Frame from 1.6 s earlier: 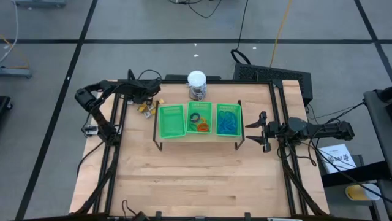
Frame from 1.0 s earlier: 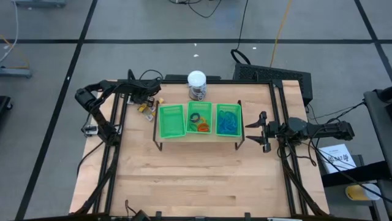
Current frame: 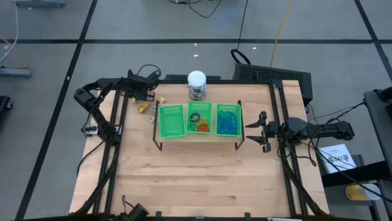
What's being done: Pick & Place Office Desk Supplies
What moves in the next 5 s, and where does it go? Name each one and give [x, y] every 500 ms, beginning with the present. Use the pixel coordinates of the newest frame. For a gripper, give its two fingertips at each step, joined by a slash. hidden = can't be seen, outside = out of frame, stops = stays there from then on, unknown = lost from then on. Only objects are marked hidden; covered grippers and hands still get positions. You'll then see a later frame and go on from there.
yellow tube: [140, 100] [140, 100] [142, 100] [145, 99] [145, 99] [145, 99] [144, 92] [144, 80] [153, 77] [165, 95] [167, 107]
robot's left gripper: [131, 96]/[138, 98] [133, 97]/[139, 98] [140, 101]/[143, 102] [137, 94]/[143, 95] [137, 98]/[146, 100] [140, 98]/[144, 99] [142, 92]/[143, 93] [138, 78]/[140, 78] [153, 75]/[154, 76] [169, 102]/[169, 103] [168, 112]/[168, 114]

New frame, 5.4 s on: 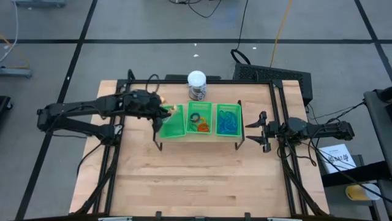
robot's left gripper: [170, 112]/[170, 114] [172, 114]/[173, 116] [171, 111]/[173, 116] [161, 93]/[165, 98] [135, 89]/[144, 92] [138, 98]/[147, 102] [135, 101]/[144, 106] [138, 102]/[146, 106] [138, 108]/[146, 112] stops

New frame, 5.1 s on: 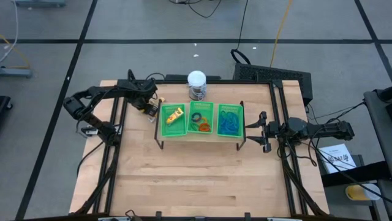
yellow tube: [146, 105] [144, 101] [142, 96] [146, 90] [154, 95] [162, 110] [175, 118] [176, 121] [173, 122] stops
robot's left gripper: [142, 108]/[147, 111] [141, 106]/[144, 108] [138, 100]/[141, 101] [144, 94]/[147, 95] [157, 95]/[157, 98] [166, 113]/[165, 117] [176, 124]/[175, 127] [177, 125]/[176, 129] [177, 118]/[178, 123] [177, 115]/[178, 123] [170, 101]/[172, 110]

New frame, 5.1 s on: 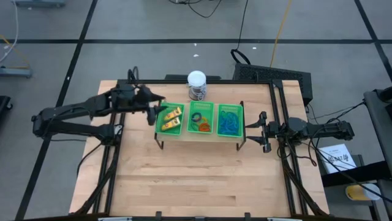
yellow tube: [158, 104] [158, 104] [158, 104] [158, 104] [158, 104] [158, 104] [158, 104] [158, 104] [159, 98] [159, 92] [157, 93]
yellow tube: hidden [156, 114] [156, 114] [156, 114] [156, 114] [156, 114] [156, 114] hidden hidden [157, 105] [156, 106]
robot's left gripper: [166, 98]/[168, 106] [141, 95]/[148, 101] [141, 108]/[148, 112] [147, 115]/[153, 120] [150, 115]/[155, 120] [149, 117]/[155, 122] [150, 117]/[154, 122] [153, 113]/[156, 117] [155, 102]/[159, 105] [153, 95]/[157, 99] [151, 98]/[155, 101]

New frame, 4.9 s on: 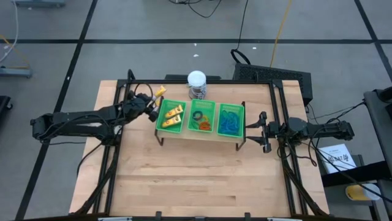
yellow tube: [158, 93] [151, 91] [148, 85] [155, 90] [165, 99] [169, 107] [171, 110] [174, 111] [174, 112] stops
robot's left gripper: [151, 97]/[155, 101] [145, 96]/[149, 99] [142, 91]/[147, 93] [140, 84]/[145, 86] [160, 95]/[162, 101] [162, 109]/[164, 115] [163, 112]/[164, 117] [168, 112]/[169, 117] [168, 111]/[169, 116] [167, 109]/[169, 115] [163, 103]/[166, 111]

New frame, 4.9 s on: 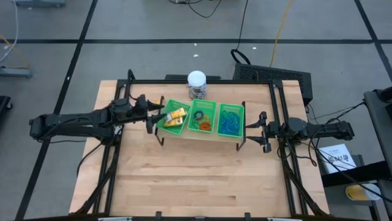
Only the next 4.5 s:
yellow tube: [156, 106] [156, 106] [156, 106] [156, 106] [156, 106] [156, 106] [156, 106] [156, 105] [154, 100] [151, 88]
robot's left gripper: [165, 106]/[167, 114] [146, 92]/[153, 97] [143, 104]/[150, 108] [145, 108]/[152, 112] [147, 107]/[155, 112] [149, 106]/[157, 111] [151, 106]/[158, 111] [152, 106]/[158, 110] [152, 102]/[156, 104] [144, 89]/[149, 91]

